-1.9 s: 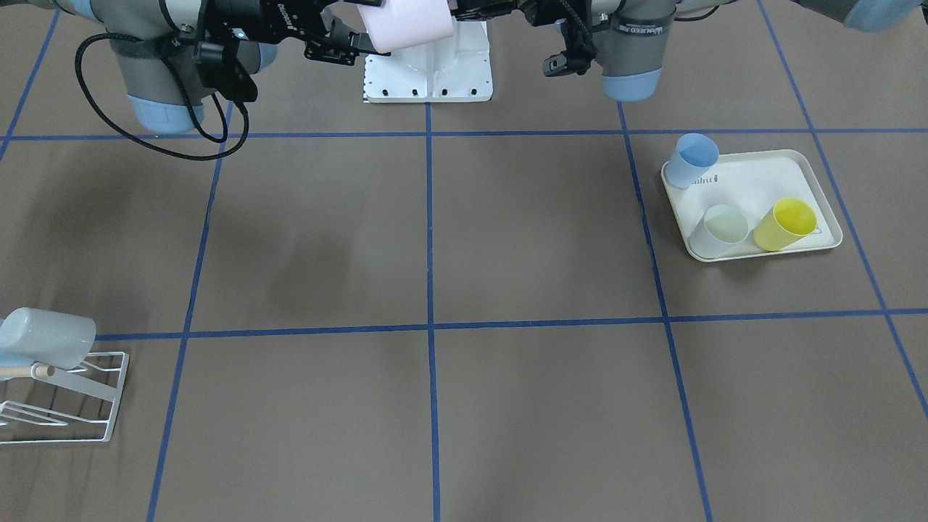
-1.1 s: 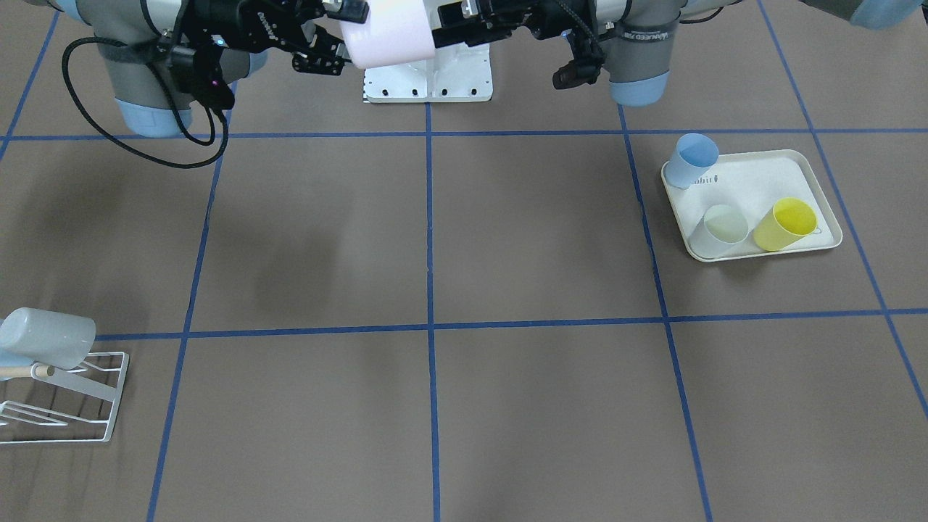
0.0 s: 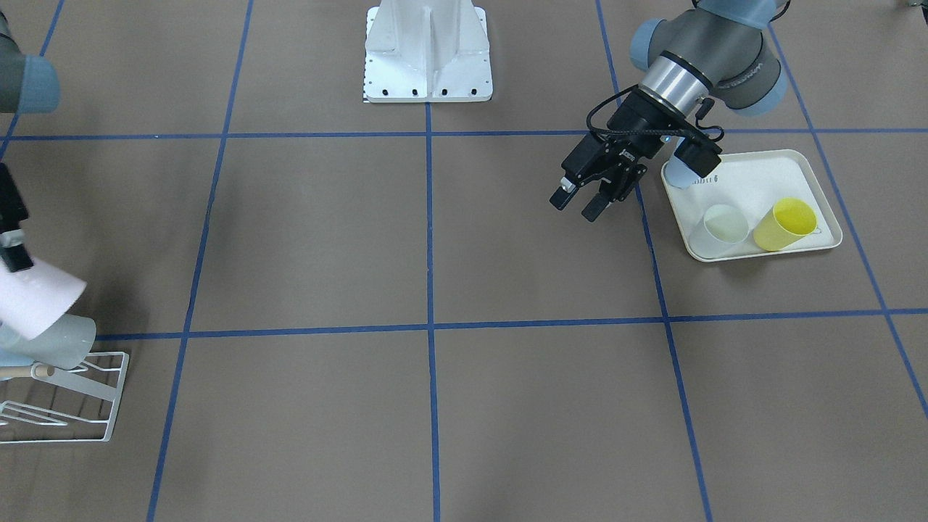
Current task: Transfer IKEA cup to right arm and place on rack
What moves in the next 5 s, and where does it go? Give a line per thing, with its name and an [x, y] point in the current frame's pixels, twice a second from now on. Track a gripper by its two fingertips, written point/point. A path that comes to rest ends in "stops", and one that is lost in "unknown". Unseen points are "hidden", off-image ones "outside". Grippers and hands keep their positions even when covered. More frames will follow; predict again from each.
robot's left gripper: [588, 219]/[559, 206] [601, 227]/[569, 218] [601, 228]/[569, 218] [601, 227]/[568, 218] [601, 227]/[568, 218] [619, 232]/[586, 222] [749, 255]/[700, 249] [833, 236]/[779, 234] [833, 215]/[785, 213] [836, 209]/[791, 210] [825, 215]/[795, 217]
robot's right gripper: [11, 267]/outside outside outside outside outside outside outside outside outside outside outside

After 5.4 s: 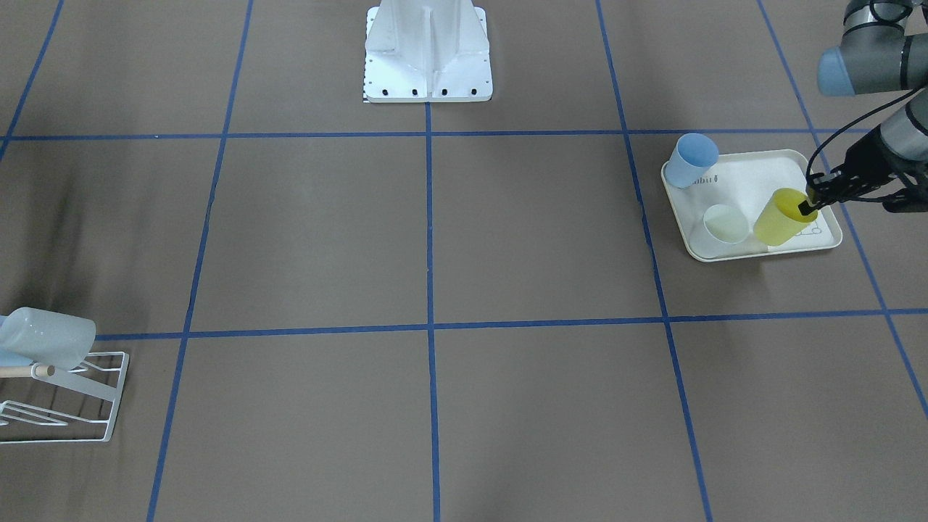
yellow cup: [784, 216] [802, 208] [760, 202] [622, 190] [572, 144] [522, 98] [494, 67] [474, 43] [467, 34] [463, 30] [459, 26]
robot's left gripper: [803, 212]/[803, 212] [855, 201]/[854, 201] [799, 188]/[798, 188] [624, 184]/[623, 184] [560, 149]/[561, 149] [528, 104]/[528, 103] [499, 55]/[499, 54] [482, 41]/[482, 40] [474, 34]/[474, 34] [469, 28]/[469, 27] [467, 23]/[467, 23]
robot's right gripper: outside [15, 283]/outside [109, 230]/[78, 250] [221, 140]/[204, 169] [306, 82]/[299, 122] [383, 22]/[387, 72] [413, 4]/[415, 53] outside/[424, 48] outside/[432, 46] stops

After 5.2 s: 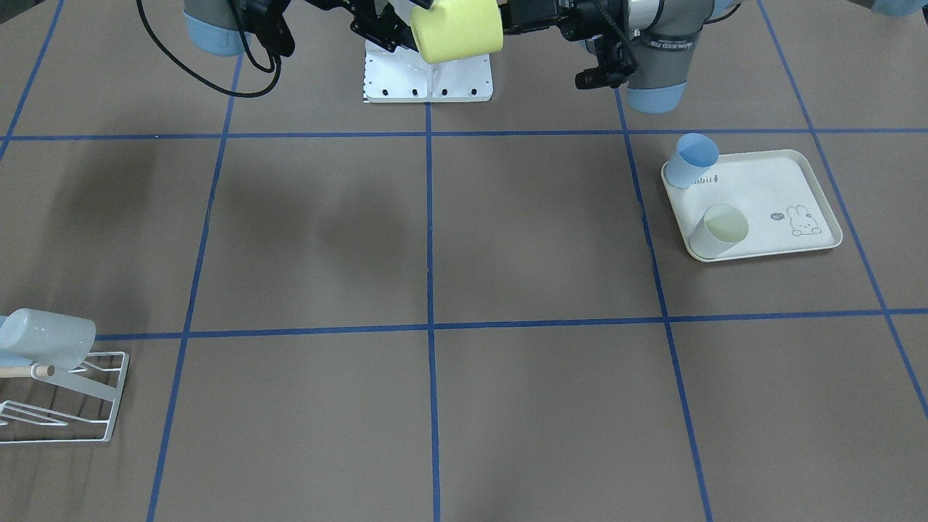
yellow cup: [458, 25] [454, 21] [442, 33] [388, 95] [294, 205] [90, 379] [9, 435] [6, 434] [14, 429] [21, 424] [25, 422]
robot's left gripper: [466, 22]/[466, 21] [463, 19]/[463, 19] [464, 24]/[476, 12] [510, 88]/[519, 58] [601, 193]/[579, 174] [685, 239]/[644, 232] [719, 242]/[673, 238] [718, 242]/[672, 238] [730, 235]/[685, 233] [763, 211]/[719, 218] [768, 211]/[730, 221]
robot's right gripper: [434, 1]/[433, 48] [438, 10]/[437, 48] [436, 16]/[435, 51] [381, 92]/[373, 124] [222, 248]/[192, 266] [28, 400]/outside outside outside outside outside [18, 399]/outside

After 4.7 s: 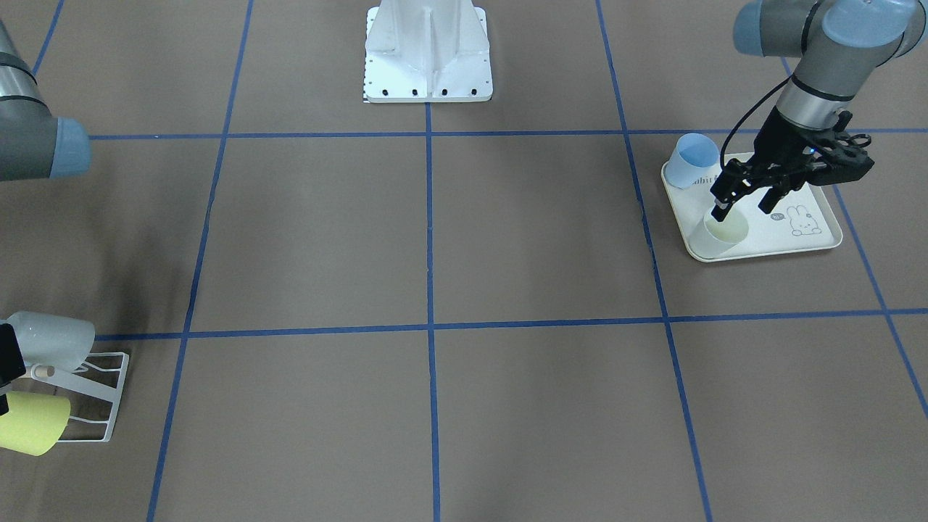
cream white cup: [719, 229] [719, 229] [705, 221] [683, 207] [635, 179] [585, 150] [536, 121] [513, 73] [497, 49] [474, 53] [439, 91]
robot's left gripper: [773, 206]/[731, 216] [750, 215]/[721, 222] [726, 215]/[725, 215] [704, 198]/[703, 198] [601, 173]/[601, 173] [553, 148]/[553, 148] [529, 103]/[529, 103] [512, 69]/[512, 69] [495, 48]/[495, 48] [487, 40]/[488, 40] [485, 41]/[495, 35]
robot's right gripper: [7, 405]/outside [28, 394]/outside [121, 355]/[67, 358] [266, 242]/[230, 257] [369, 125]/[351, 156] [439, 51]/[427, 95] [464, 28]/[453, 74] [466, 30]/[457, 75] [474, 24]/[465, 71] [479, 28]/[470, 69] [481, 32]/[474, 65]

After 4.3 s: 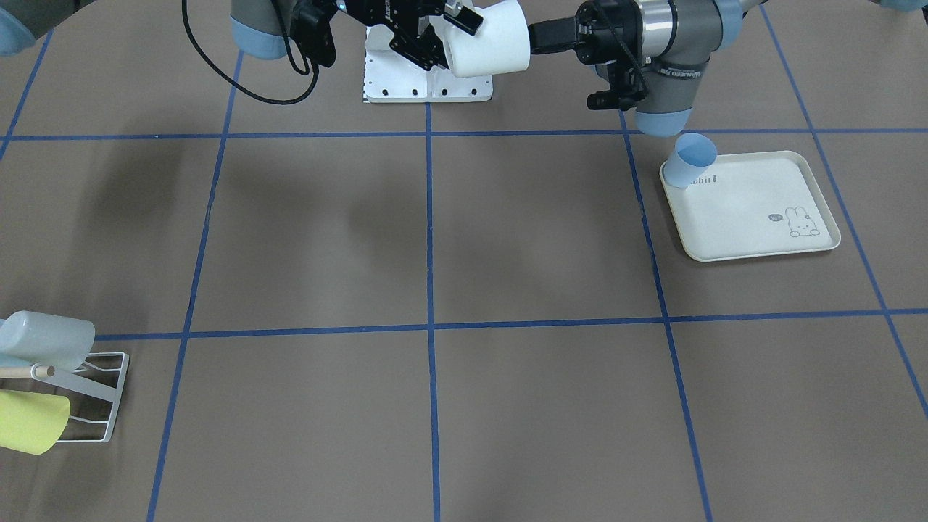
cream white cup: [487, 39] [452, 77] [416, 115] [389, 145] hidden hidden hidden hidden hidden hidden hidden
robot's left gripper: [489, 43]/[490, 42] [486, 39]/[488, 39] [502, 51]/[522, 33] [565, 129]/[575, 98] [638, 212]/[624, 189] [724, 248]/[690, 239] [775, 240]/[733, 238] [785, 233]/[743, 233] [787, 228]/[745, 227] [788, 225]/[746, 224] [820, 207]/[772, 208]
robot's right gripper: [477, 26]/[468, 69] [481, 33]/[473, 66] [467, 43]/[459, 78] [334, 170]/[316, 200] [119, 327]/[78, 335] outside outside outside outside outside outside

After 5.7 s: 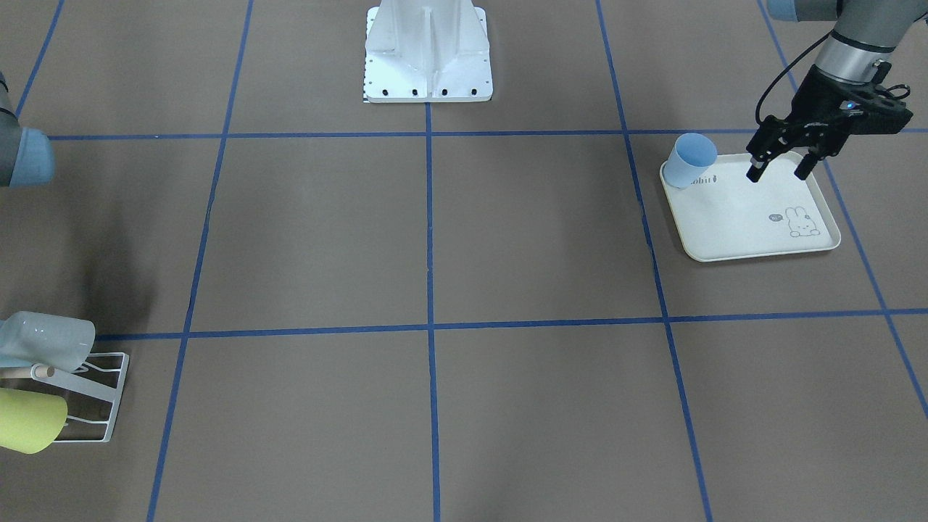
light blue cup: [690, 160] [690, 160] [690, 160] [648, 152] [593, 142] [539, 132] [527, 124] [511, 112] [485, 90] [468, 71] [453, 51]
robot's left gripper: [796, 177]/[752, 179] [742, 160]/[701, 163] [723, 156]/[694, 158] [704, 155]/[702, 155] [660, 137]/[659, 137] [565, 130]/[564, 130] [541, 128]/[541, 127] [520, 112]/[520, 112] [492, 87]/[492, 86] [476, 67]/[476, 66] [464, 54]/[464, 53]
robot's right gripper: outside [22, 360]/outside [42, 327]/outside [86, 291]/[43, 305] [237, 201]/[213, 223] [339, 149]/[321, 172] [405, 96]/[392, 124] [414, 59]/[411, 91] [427, 46]/[425, 81] stops

